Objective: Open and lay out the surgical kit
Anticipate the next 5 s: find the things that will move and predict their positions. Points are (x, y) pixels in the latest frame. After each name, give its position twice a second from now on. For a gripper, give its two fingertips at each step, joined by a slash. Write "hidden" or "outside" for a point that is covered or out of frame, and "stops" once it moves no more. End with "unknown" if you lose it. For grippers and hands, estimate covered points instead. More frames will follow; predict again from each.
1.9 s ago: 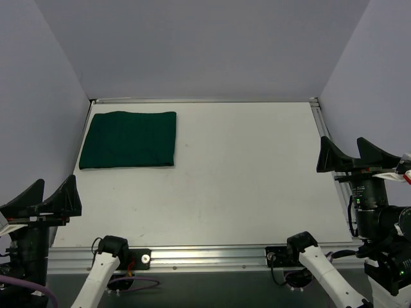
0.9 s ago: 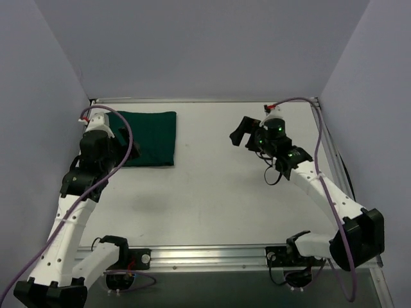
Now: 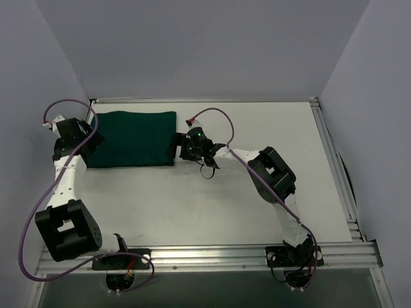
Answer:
dark green surgical wrap: (130, 140) (130, 140) (130, 140) (131, 140) (136, 140) (158, 141) (181, 147) (201, 152) stops
left gripper: (86, 123)/(103, 139) (89, 135)/(101, 146) (90, 147)/(95, 152) (91, 154)/(93, 156) (95, 155)/(97, 157) (117, 157)/(119, 159) (140, 164)/(142, 166) (162, 171)/(163, 173) (164, 172)/(166, 176) (158, 164)/(166, 173) (141, 142)/(157, 162)
right gripper: (169, 154)/(182, 158) (165, 157)/(177, 158) (169, 157)/(173, 158) (170, 157)/(172, 157) (176, 156)/(178, 157) (200, 156)/(202, 156) (222, 163)/(224, 163) (244, 169)/(246, 170) (245, 169)/(248, 171) (245, 161)/(254, 170) (213, 162)/(225, 165)

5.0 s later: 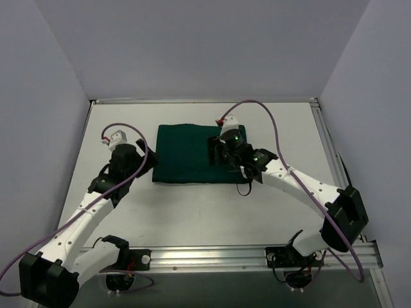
dark green surgical wrap: (202, 154) (202, 154) (202, 154) (202, 154) (202, 154) (202, 154) (202, 154) (202, 153) (217, 152) (238, 154) (247, 155)
left gripper: (139, 141)/(157, 161) (108, 139)/(127, 162) (110, 141)/(128, 165) (107, 141)/(126, 165) (107, 141)/(126, 165) (107, 141)/(126, 165) (107, 141)/(126, 165) (107, 141)/(125, 165) (106, 141)/(125, 165) (110, 142)/(129, 166) (112, 142)/(132, 167)
right gripper: (211, 162)/(223, 164) (160, 173)/(178, 146) (154, 178)/(165, 155) (155, 179)/(164, 159) (157, 176)/(163, 163) (159, 172)/(162, 166) (162, 165)/(164, 163) (178, 147)/(179, 145) (257, 142)/(259, 140) (309, 145)/(311, 144) (323, 142)/(334, 142)

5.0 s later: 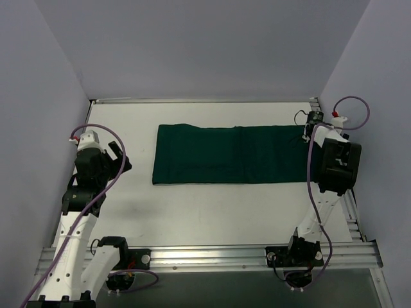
left gripper: (112, 142)/(132, 167) (115, 142)/(133, 167) (124, 144)/(141, 168) (143, 145)/(165, 163) (162, 146)/(191, 158) (180, 147)/(216, 153) (206, 151)/(235, 158) (233, 156)/(255, 163) (248, 159)/(264, 167) (249, 163)/(258, 169) (250, 166)/(252, 167)
right gripper: (323, 142)/(335, 141) (299, 141)/(328, 137) (263, 147)/(287, 149) (269, 143)/(292, 146) (275, 138)/(298, 143) (282, 133)/(304, 141) (283, 130)/(303, 139) (284, 127)/(301, 137) stops

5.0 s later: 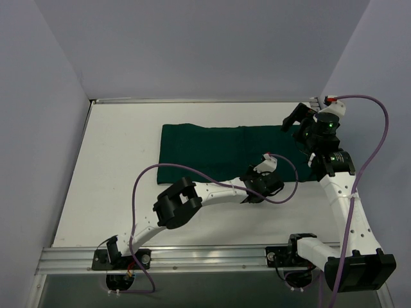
dark green surgical wrap: (250, 154) (250, 154) (247, 152) (216, 155) (209, 155) stops
left gripper: (250, 167)/(253, 168) (235, 148)/(238, 149) (171, 121)/(174, 122) (94, 138)/(96, 139) (79, 145)/(81, 146) (54, 143)/(83, 145) (99, 146)/(127, 142) (105, 163)/(131, 151) (103, 166)/(125, 152) (105, 127)/(139, 123) (132, 112)/(167, 117)
right gripper: (283, 127)/(297, 137) (283, 127)/(297, 137) (283, 128)/(297, 137) (276, 128)/(290, 138) (274, 130)/(288, 140) (268, 134)/(283, 142) (267, 137)/(287, 147) (272, 148)/(293, 158) (283, 149)/(303, 161) (274, 144)/(294, 157) (258, 145)/(278, 155)

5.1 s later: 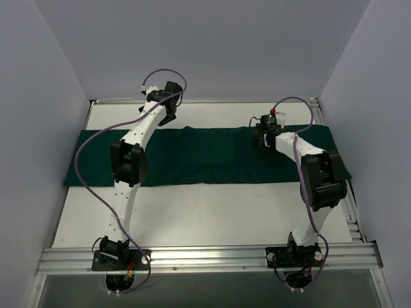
left gripper: (141, 111)/(175, 118) (160, 127)/(181, 125) (169, 133)/(183, 130) (175, 132)/(178, 132) stops
right gripper: (253, 146)/(274, 155) (246, 146)/(267, 155) (244, 148)/(265, 156) (245, 149)/(265, 157) (245, 146)/(265, 154) (244, 129)/(264, 140) (238, 128)/(255, 136) (233, 127)/(248, 135) (236, 130)/(245, 134) (240, 133)/(243, 133) (240, 133)/(243, 133)

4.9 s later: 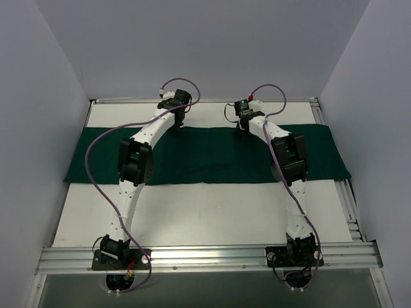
dark green surgical wrap: (207, 155) (207, 155) (207, 155) (206, 154) (206, 153) (206, 154) (206, 155) (206, 170) (207, 184) stops
left gripper: (175, 130)/(178, 130) (175, 130)/(178, 130) (174, 129)/(177, 128) (172, 126)/(174, 126) (170, 127)/(172, 127) (166, 135)/(168, 135) (160, 161)/(163, 160) (152, 194)/(155, 192) (140, 216)/(152, 210) (129, 188)/(161, 176) (136, 166)/(161, 154)
right gripper: (240, 133)/(243, 133) (240, 133)/(242, 133) (240, 130)/(243, 131) (242, 127)/(244, 128) (243, 128)/(246, 128) (248, 134)/(251, 135) (258, 155)/(260, 157) (267, 185)/(269, 188) (269, 199)/(283, 210) (256, 172)/(281, 179) (256, 159)/(277, 167)

